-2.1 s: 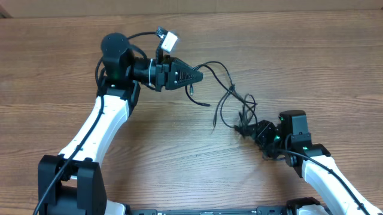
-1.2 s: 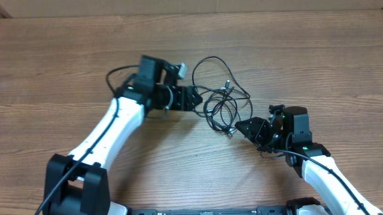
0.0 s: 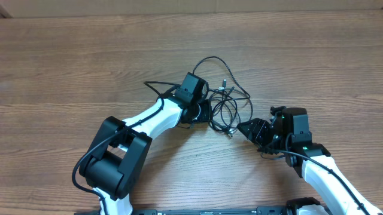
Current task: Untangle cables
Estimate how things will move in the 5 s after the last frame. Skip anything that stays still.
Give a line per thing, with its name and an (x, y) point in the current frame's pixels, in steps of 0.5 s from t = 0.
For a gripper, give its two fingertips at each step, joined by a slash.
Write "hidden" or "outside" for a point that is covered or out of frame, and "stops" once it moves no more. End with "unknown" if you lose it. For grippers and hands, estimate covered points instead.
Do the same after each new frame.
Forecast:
black USB cable: (221, 111) (221, 111) (221, 111) (218, 108) (221, 107) (229, 108) (230, 106) (210, 98) (198, 96) (194, 97) (194, 97)
black cable with white tag: (224, 107) (224, 107) (224, 107) (222, 106) (225, 106) (231, 107) (233, 107) (216, 101) (204, 99) (200, 98) (200, 98)
long black cable: (223, 93) (223, 93) (223, 93) (222, 92) (224, 92) (228, 93) (228, 92) (216, 88) (209, 87) stops
robot's left gripper: (205, 116)/(212, 115) (207, 116)/(209, 116) (207, 116)/(210, 115) (212, 114)/(212, 114) (214, 107)/(214, 107) (224, 108)/(224, 108) (232, 91)/(232, 91) (177, 69)/(177, 69) (155, 87)/(160, 85) (147, 89)/(164, 85) (167, 95)/(181, 91)
robot's right gripper: (239, 127)/(248, 134) (239, 127)/(248, 134) (239, 127)/(248, 134) (239, 125)/(248, 133) (236, 118)/(244, 124) (235, 119)/(243, 127) (240, 133)/(249, 143) (243, 134)/(252, 144) stops

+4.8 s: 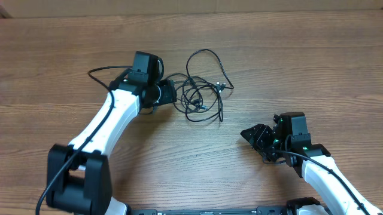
black USB cable: (194, 97) (194, 97) (193, 97) (192, 97) (187, 97) (187, 98) (187, 98) (187, 96) (193, 89) (198, 81) (180, 84)
black cable with white tag: (200, 98) (200, 98) (200, 99) (199, 99) (196, 98) (193, 98) (193, 98) (193, 97) (192, 95) (191, 95) (190, 100)
robot's left gripper: (160, 97)/(176, 93) (174, 98)/(180, 95) (181, 84)/(182, 84) (190, 74)/(190, 74) (145, 84)/(145, 84) (145, 84)/(167, 78) (197, 92)/(222, 97) (223, 108)/(231, 110) (232, 70)/(232, 70) outside (133, 14)/(133, 14)

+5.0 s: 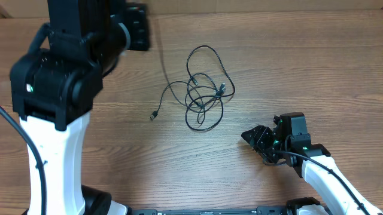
black USB cable: (180, 84) (141, 88) (139, 98) (136, 107) (128, 110) (127, 110) (127, 110) (127, 110) (123, 107) (97, 109) (91, 111)
black cable with white tag: (190, 100) (190, 100) (190, 100) (190, 100) (190, 100) (190, 100) (190, 100) (190, 100) (189, 100) (180, 102) (178, 102)
long black cable: (208, 90) (208, 90) (208, 90) (208, 90) (208, 90) (208, 90) (208, 90) (207, 89) (203, 89) (193, 92) (191, 93)
robot's left gripper: (133, 14)/(133, 14) (35, 45)/(35, 45) (32, 70)/(64, 50) (113, 62)/(144, 58) (153, 86)/(178, 93) (142, 113)/(170, 118) (155, 105)/(181, 115) (172, 114)/(182, 121) (165, 107)/(165, 107) (68, 67)/(69, 67) (26, 87)/(47, 74)

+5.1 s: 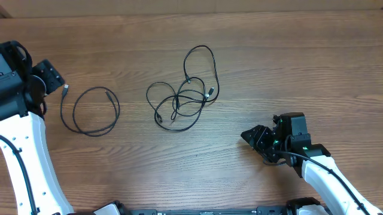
black USB cable: (90, 112) (90, 112) (90, 112) (90, 112) (90, 112) (88, 112) (76, 112) (66, 113) stops
robot's left gripper: (32, 86)/(54, 72) (112, 88)/(113, 88) (127, 107)/(127, 107) (114, 113)/(114, 113) (129, 105)/(129, 105) (118, 113)/(118, 113) (100, 120)/(100, 120) (84, 125)/(84, 125) (112, 102)/(112, 102) (101, 106)/(101, 106) (95, 109)/(95, 109)

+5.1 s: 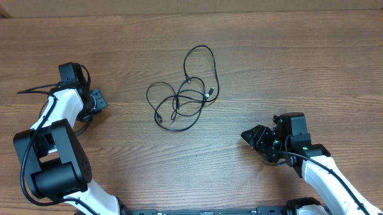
black USB cable: (67, 112) (64, 112) (61, 112) stops
black cable with white tag: (178, 102) (178, 102) (178, 102) (178, 102) (178, 102) (178, 102) (178, 102) (178, 102) (178, 102) (186, 92) (202, 60)
robot's left gripper: (97, 108)/(97, 108) (101, 111)/(101, 111) (83, 122)/(83, 122) (87, 121)/(90, 118) (142, 93)/(157, 92) (169, 98)/(184, 106) (137, 115)/(159, 117) (142, 113)/(172, 120) (168, 108)/(185, 117) (189, 84)/(189, 84) (186, 35)/(186, 35)

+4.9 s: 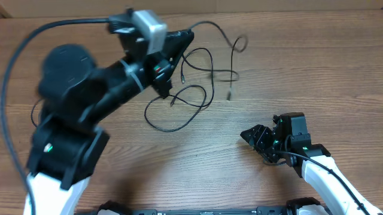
black cable with white tag: (215, 57) (150, 75) (101, 91) (76, 103) (60, 111) stops
robot's left gripper: (189, 34)/(190, 34) (146, 36)/(146, 36) (40, 47)/(40, 47) outside outside/(20, 74) (57, 69)/(83, 50) (153, 66)/(180, 73) (172, 105)/(199, 102) (175, 109)/(196, 91) (184, 109)/(190, 104) (182, 103)/(182, 103)

